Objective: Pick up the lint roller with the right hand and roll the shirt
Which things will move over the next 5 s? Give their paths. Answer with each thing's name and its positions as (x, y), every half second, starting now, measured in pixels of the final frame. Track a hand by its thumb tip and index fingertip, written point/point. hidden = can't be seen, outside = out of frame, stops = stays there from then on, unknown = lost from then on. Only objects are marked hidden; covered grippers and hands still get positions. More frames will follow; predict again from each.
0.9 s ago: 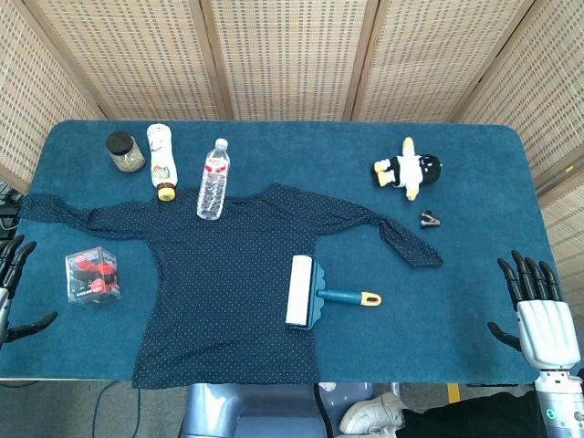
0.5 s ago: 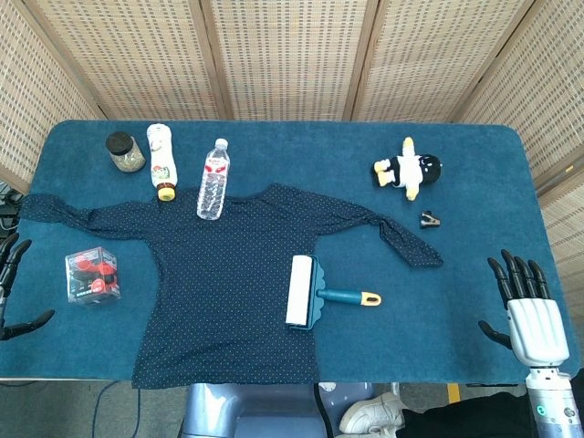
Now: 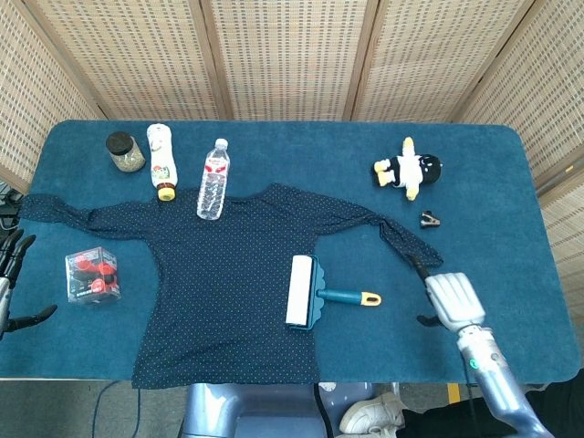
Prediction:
lint roller with teal handle: (323, 294) (323, 294) (323, 294) (323, 294) (323, 295) (316, 280) (287, 275) (264, 278) (292, 273) (303, 268) (259, 285)
left robot hand: (57, 307)/(35, 236) (56, 304)/(35, 234) (56, 303)/(36, 234) (55, 302)/(35, 233) (55, 302)/(35, 232) (54, 301)/(33, 231) (51, 297)/(29, 228) (48, 296)/(26, 226) stops
right robot hand: (418, 318)/(411, 256) (359, 314)/(349, 275) (349, 308)/(335, 275) (346, 305)/(333, 279) (346, 305)/(333, 282) (339, 287)/(327, 265) (304, 276)/(291, 259) (281, 271)/(262, 262) (313, 263)/(294, 253) (324, 258)/(308, 249) (280, 275)/(263, 266)

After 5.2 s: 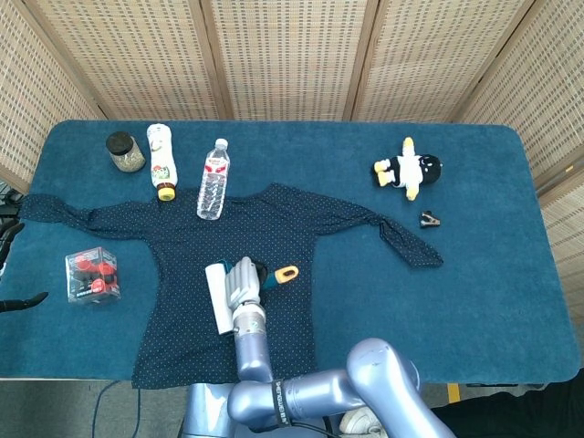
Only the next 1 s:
lint roller with teal handle: (242, 291) (253, 287) (299, 267)
right robot hand: (262, 281)/(245, 273) (273, 276)/(255, 266) (319, 257)/(301, 247)

